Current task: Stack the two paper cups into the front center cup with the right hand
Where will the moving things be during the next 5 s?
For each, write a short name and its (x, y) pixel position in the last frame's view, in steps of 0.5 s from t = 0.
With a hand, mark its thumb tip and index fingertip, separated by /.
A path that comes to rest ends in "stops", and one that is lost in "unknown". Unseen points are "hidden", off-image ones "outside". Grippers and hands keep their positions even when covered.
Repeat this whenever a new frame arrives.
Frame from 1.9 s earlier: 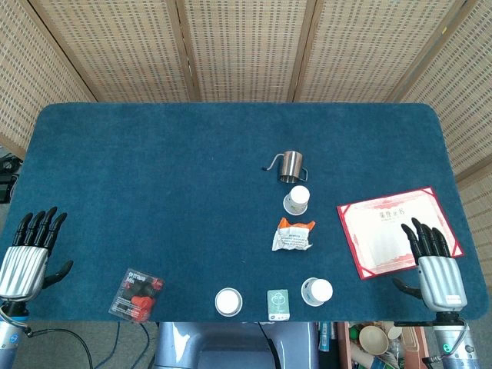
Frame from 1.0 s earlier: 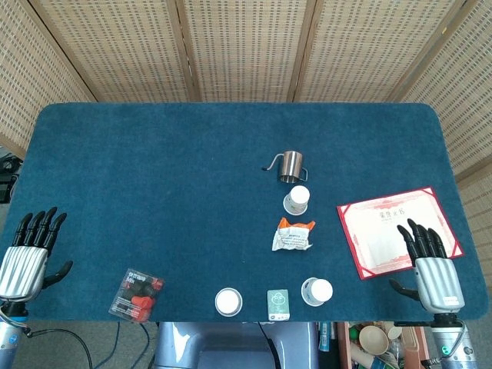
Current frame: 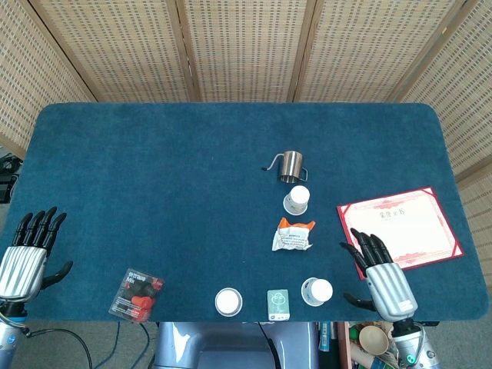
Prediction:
white paper cup: (317, 291) (317, 291) (317, 291) (317, 291) (317, 291) (317, 291) (317, 292) (315, 291) (302, 282) (279, 277) (268, 280)
right robot hand: (344, 294)/(341, 244) (322, 299)/(314, 254) (315, 310)/(306, 268) (310, 310)/(301, 269) (317, 307)/(308, 268) (317, 305)/(311, 270) (317, 305)/(313, 276) (316, 304)/(312, 279) (304, 297)/(299, 272) (282, 293)/(277, 268) (271, 295)/(265, 269)

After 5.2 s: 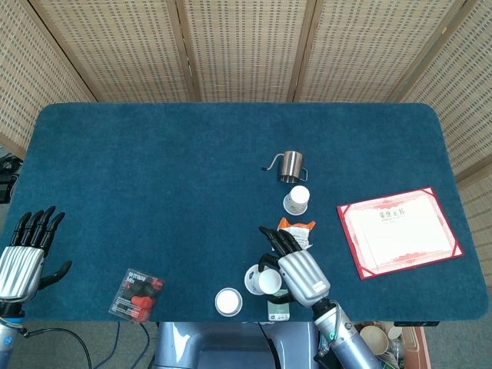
white paper cup: (263, 281) (254, 284) (248, 291) (245, 294) (242, 297) (237, 300) (233, 302) (230, 303) stops
right robot hand: (266, 296)/(261, 270) (258, 299)/(253, 274) (251, 307)/(245, 281) (248, 310)/(242, 284) (244, 313)/(239, 288) (240, 316)/(234, 291) (236, 318)/(230, 293) (233, 318)/(224, 289) (237, 314)/(223, 278) (265, 286)/(254, 249) (296, 247)/(291, 210)

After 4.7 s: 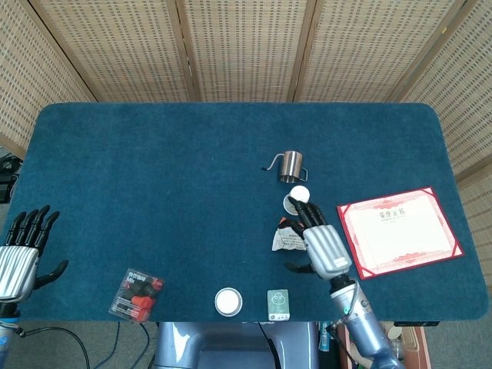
white paper cup: (297, 201) (297, 201) (297, 201) (297, 201) (297, 201) (297, 201) (296, 202) (282, 207) (248, 224) (227, 255) (230, 272)
left robot hand: (67, 261)/(58, 212) (70, 261)/(63, 213) (74, 261)/(69, 213) (77, 261)/(74, 213) stops
right robot hand: (286, 264)/(279, 227) (302, 236)/(298, 198) (306, 215)/(304, 180) (302, 208)/(301, 176) (300, 209)/(300, 177) (299, 212)/(299, 180) (298, 213)/(297, 184) (284, 218)/(282, 192) (253, 236)/(248, 211) (234, 268)/(224, 243) (238, 284)/(226, 258)

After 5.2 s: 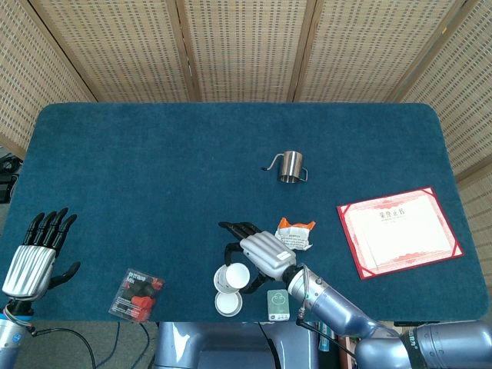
white paper cup: (231, 278) (238, 288) (241, 294) (241, 298) (237, 300) (236, 304) (231, 302) stops
right robot hand: (240, 291)/(228, 264) (247, 301)/(234, 274) (250, 308)/(238, 281) (249, 311)/(238, 285) (246, 314)/(234, 288) (245, 317)/(233, 291) (241, 316)/(229, 290) (240, 317)/(223, 284) (255, 298)/(239, 264) (330, 251)/(327, 201) (393, 263)/(405, 212)

